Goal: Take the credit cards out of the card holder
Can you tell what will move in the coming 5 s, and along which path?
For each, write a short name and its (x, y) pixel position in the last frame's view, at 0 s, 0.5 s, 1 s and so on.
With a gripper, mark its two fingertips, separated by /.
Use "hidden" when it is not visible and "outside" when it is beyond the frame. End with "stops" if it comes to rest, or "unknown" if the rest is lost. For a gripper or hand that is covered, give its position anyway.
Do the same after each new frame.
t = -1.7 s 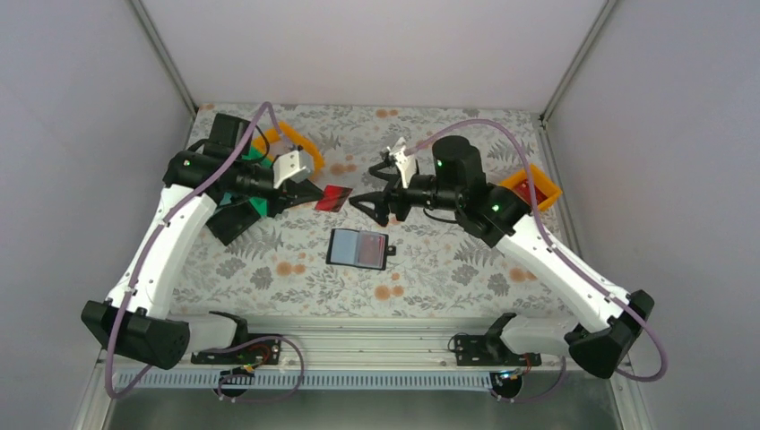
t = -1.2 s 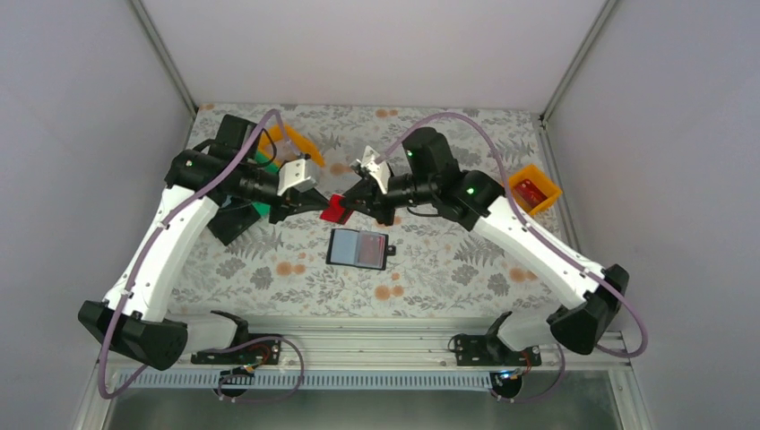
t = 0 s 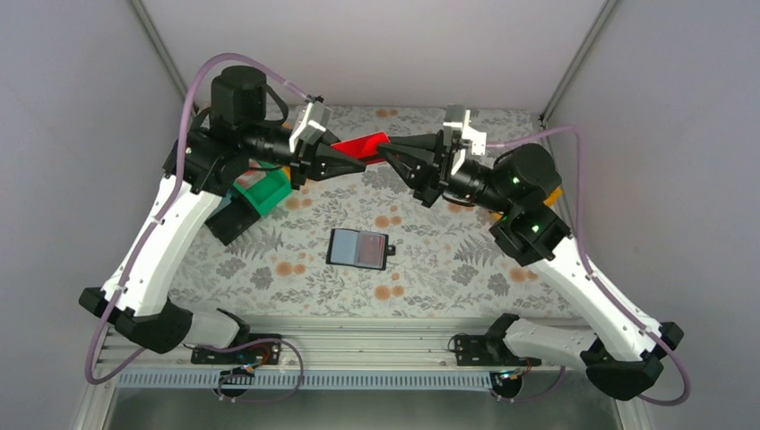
red credit card: (361, 148) (361, 176) (372, 175) (386, 166) hidden (520, 188) (518, 186) (517, 185) hidden hidden hidden
robot's left gripper: (365, 165)/(365, 166) (347, 182)/(347, 183) (347, 194)/(347, 195) (349, 180)/(348, 202) (315, 174)/(327, 209) (322, 177)/(333, 212) (326, 183)/(335, 215) (327, 184)/(336, 215) (327, 186)/(336, 217) (327, 188)/(335, 219) (328, 191)/(334, 223)
robot's right gripper: (379, 145)/(381, 140) (371, 180)/(393, 138) (353, 194)/(357, 169) (359, 179)/(359, 178) (467, 169)/(468, 168) (532, 170)/(533, 169) (528, 184)/(529, 183) (530, 182)/(531, 181) (527, 184)/(536, 173) (518, 192)/(539, 170) (519, 171)/(549, 147)

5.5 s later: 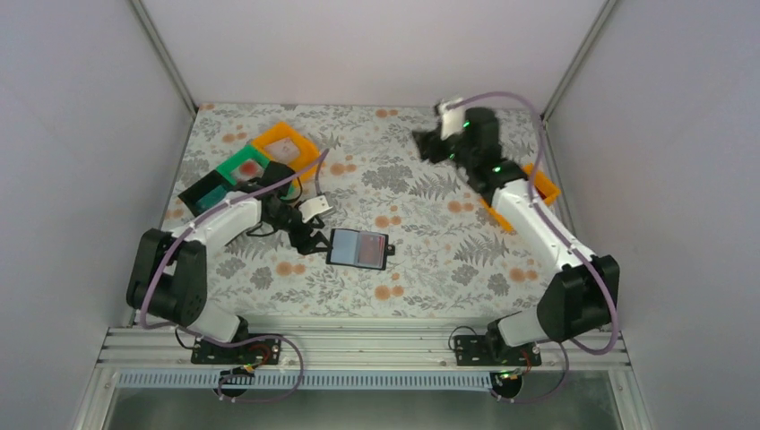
black card holder: (359, 248) (357, 248) (355, 248) (350, 248) (350, 248) (349, 249) (348, 249) (345, 249) (339, 250) stops
red VIP credit card: (372, 249) (370, 249) (368, 249) (362, 249) (361, 249) (361, 249) (359, 249) (357, 249) (352, 250) stops
robot's left gripper: (323, 226)/(331, 248) (327, 244)/(335, 256) (327, 245)/(335, 257) (329, 248)/(334, 256) (329, 249)/(334, 258) (319, 237)/(327, 249) (312, 228)/(319, 239) (321, 240)/(328, 249) (323, 246)/(328, 252) (323, 247)/(328, 252) (308, 231)/(317, 243)
robot's right gripper: (412, 133)/(438, 125) (358, 246)/(371, 245) (364, 253)/(378, 252) (347, 253)/(359, 252) (336, 249)/(347, 249) (323, 241)/(334, 242) (319, 231)/(331, 230) (359, 251)/(371, 251) (346, 251)/(356, 251) (334, 247)/(343, 247) (354, 241)/(370, 239)

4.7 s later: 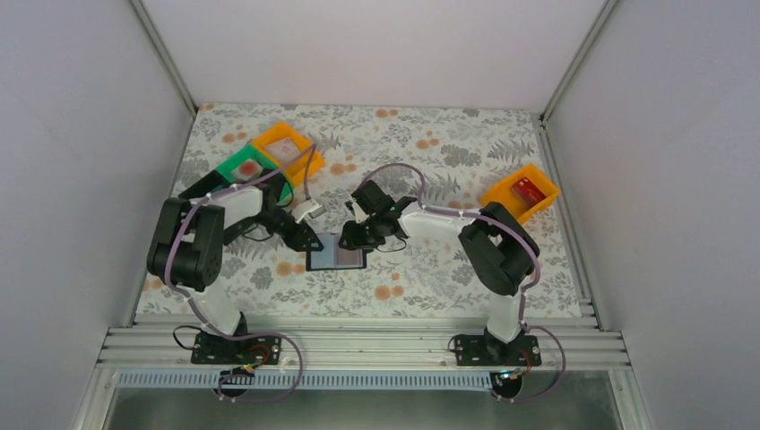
black card holder: (336, 251) (336, 251) (336, 251) (328, 252) (325, 243) (325, 242) (341, 247) (349, 239) (351, 224) stops
red VIP credit card: (349, 251) (349, 251) (349, 251) (340, 247) hidden hidden (349, 238) (346, 225) (349, 210) stops
robot's left gripper: (317, 241)/(323, 248) (303, 234)/(313, 246) (303, 235)/(313, 247) (312, 217)/(319, 238) (327, 205)/(327, 232) (340, 220)/(336, 244) (340, 236)/(339, 240) (337, 230)/(336, 232) (339, 212)/(338, 215) stops
robot's right gripper: (340, 245)/(351, 244) (358, 244)/(378, 240) (368, 249)/(377, 247) (361, 238)/(363, 238) (350, 229)/(351, 228) (347, 230)/(348, 230) (349, 218)/(350, 217) (352, 224)/(369, 207) (360, 210)/(372, 186) (362, 205)/(369, 190) (361, 209)/(366, 197)

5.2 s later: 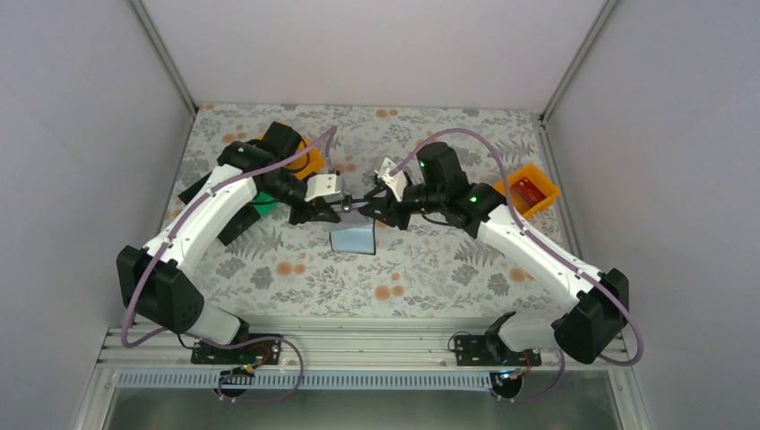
black card holder: (353, 227) (354, 226) (355, 207) (352, 203) (349, 197) (347, 183) (344, 178) (341, 187) (336, 198) (340, 197) (364, 173)
red VIP credit card: (352, 214) (348, 213) (351, 193) (353, 187) (352, 182) (347, 170) (345, 167) (342, 180) (342, 192) (349, 192) (375, 170)
robot's left gripper: (340, 216)/(339, 220) (341, 207)/(339, 228) (326, 162)/(331, 190) (333, 175)/(334, 204) (341, 200)/(340, 223) (332, 210)/(331, 239) (322, 158)/(332, 196) (334, 193)/(334, 195) (327, 205)/(327, 207) (323, 206)/(324, 209) (300, 148)/(313, 167)
robot's right gripper: (361, 210)/(365, 199) (362, 212)/(363, 208) (368, 191)/(370, 188) (364, 189)/(366, 187) (362, 183)/(364, 181) (365, 171)/(368, 169) (362, 171)/(364, 168) (359, 183)/(365, 168) (349, 200)/(358, 173) (345, 196)/(346, 193) (380, 171)/(383, 171)

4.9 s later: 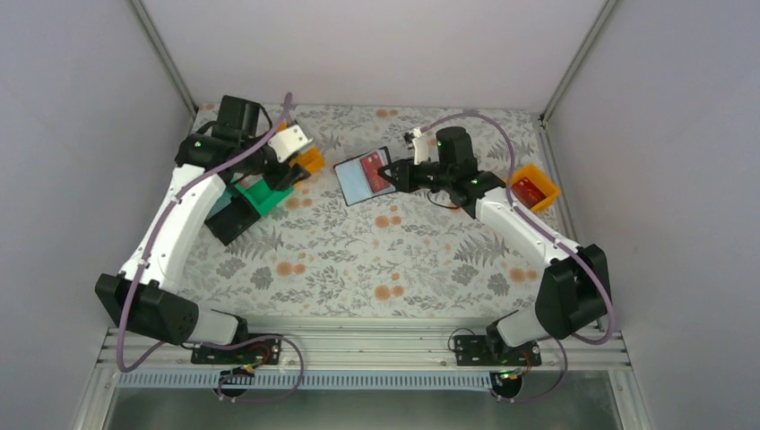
black card holder: (365, 176) (360, 152) (353, 154) (349, 155) (346, 154) (346, 154) (345, 161) (344, 168) (342, 172) stops
red VIP credit card: (375, 172) (372, 151) (365, 152) (360, 153) (357, 153) (356, 153) (354, 160) (351, 170) (348, 175) stops
robot's left gripper: (297, 157)/(309, 176) (336, 153)/(342, 166) (350, 158)/(353, 167) (349, 159)/(351, 168) (345, 156)/(346, 167) (348, 156)/(351, 165) (344, 164)/(344, 165) (340, 177)/(340, 178) (335, 179)/(335, 180) stops
robot's right gripper: (379, 172)/(381, 171) (376, 152)/(379, 152) (369, 154)/(371, 154) (363, 155)/(365, 154) (362, 154)/(364, 153) (360, 155)/(362, 154) (358, 159)/(360, 156) (355, 166)/(359, 160) (356, 170)/(360, 164) (357, 173)/(361, 166) (358, 176)/(362, 170)

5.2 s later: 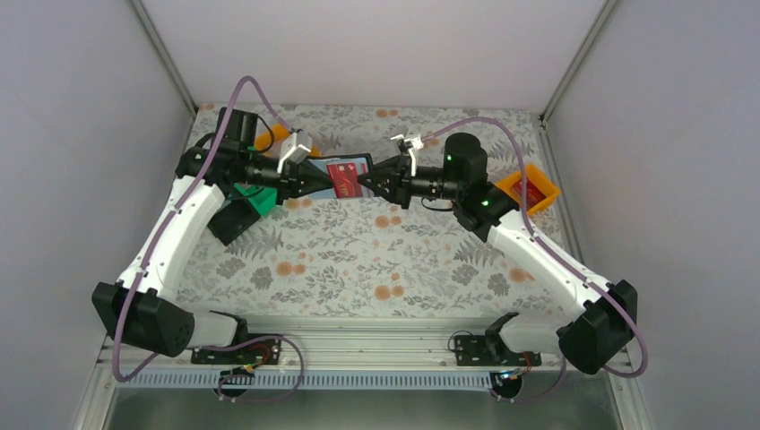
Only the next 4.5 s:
black card holder: (340, 177) (341, 176) (341, 181) (344, 180) (357, 179) (342, 237) (344, 247) stops
red VIP credit card: (344, 181) (346, 179) (344, 184) (340, 184) (302, 162) (289, 157) (292, 160) (303, 175) (311, 186) (316, 204)
robot's left gripper: (332, 182)/(333, 183) (334, 174)/(333, 183) (332, 181)/(332, 182) (328, 184)/(328, 185) (294, 161)/(294, 162) (278, 160)/(279, 160) (281, 162)/(282, 163) (293, 178)/(293, 178) (294, 170)/(294, 191) (307, 182)/(308, 204)
robot's right gripper: (359, 178)/(362, 173) (359, 179)/(360, 177) (359, 182)/(360, 179) (364, 180)/(365, 177) (381, 170)/(382, 169) (353, 228)/(355, 228) (364, 198)/(384, 193) (314, 182)/(319, 162) (316, 191)/(317, 190) (321, 213)/(321, 212)

